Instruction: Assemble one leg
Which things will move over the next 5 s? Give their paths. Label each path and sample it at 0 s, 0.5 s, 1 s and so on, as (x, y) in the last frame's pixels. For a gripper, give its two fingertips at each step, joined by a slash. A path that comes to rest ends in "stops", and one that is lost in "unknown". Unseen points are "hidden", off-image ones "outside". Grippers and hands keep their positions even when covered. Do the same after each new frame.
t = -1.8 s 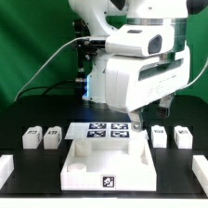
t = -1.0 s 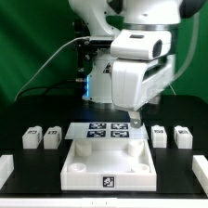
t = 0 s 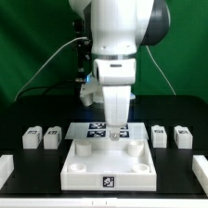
white square tabletop: (109, 164) (109, 164) (109, 164) (109, 163) (113, 165) (157, 176) (157, 178) stops
gripper: (112, 141)/(111, 129) (110, 154)/(110, 141) (110, 148)/(110, 146) (110, 148)/(110, 146) (113, 148)/(113, 147) (152, 161)/(151, 159) (152, 164)/(152, 163) (151, 166)/(151, 162) (152, 171)/(150, 157) (152, 172)/(149, 157) (148, 158)/(149, 145)

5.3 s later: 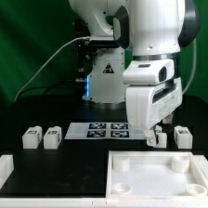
white table leg with tags: (183, 137) (183, 137) (183, 137) (183, 137) (183, 137) (183, 137) (184, 137) (186, 137) (188, 137) (188, 134) (189, 115)
gripper: (155, 144)/(166, 134) (159, 143)/(183, 135) (183, 137)/outside (176, 133)/(206, 131) (177, 129)/(206, 128) (177, 133)/(206, 132) (175, 136)/(204, 136) (177, 138)/(200, 137) (182, 137)/(195, 137) (182, 137)/(195, 137) (182, 117)/(196, 115)

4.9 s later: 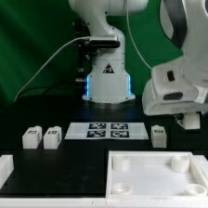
white table leg with tags: (189, 119) (190, 98) (177, 107) (180, 120) (186, 138) (194, 155) (199, 167) (196, 167) (194, 167) stops
gripper: (183, 121)/(197, 120) (182, 94)/(198, 93) (170, 104)/(186, 102) (161, 103)/(180, 102) (171, 123)/(190, 121) (184, 151)/(203, 149) (187, 158)/(205, 156) (189, 159)/(206, 157) (180, 160)/outside (177, 164)/outside (172, 158)/outside

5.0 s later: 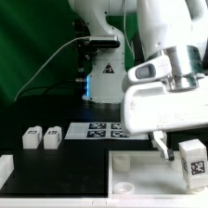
white table leg with tags: (194, 167) (194, 167) (194, 167) (194, 167) (198, 166) (198, 166) (199, 167) (198, 168) (198, 168) (201, 167) (201, 168)
gripper: (172, 158)/outside (174, 138)/outside (177, 156)/outside (180, 164)/outside (190, 162)/outside (189, 162)/outside (190, 161)/outside (193, 160)/(206, 166) (201, 159)/outside (190, 154)/outside (186, 161)/outside

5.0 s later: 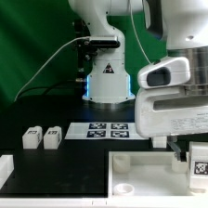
gripper: (186, 161)/outside (195, 161)/outside (189, 162)/outside (191, 161)/(200, 167) (194, 159)/(206, 169) (185, 157)/outside (180, 165)/outside (190, 164)/outside (191, 163)/(202, 168) (195, 161)/(200, 169) (187, 158)/outside

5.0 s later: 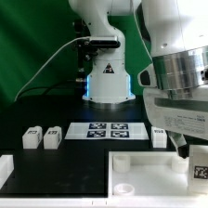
gripper: (187, 158)/outside (182, 161)/outside (193, 162)/outside (199, 161)/outside outside (187, 160)/outside (180, 162)/outside (191, 162)/outside (192, 160)/(206, 167) (197, 158)/(199, 167) (193, 156)/outside

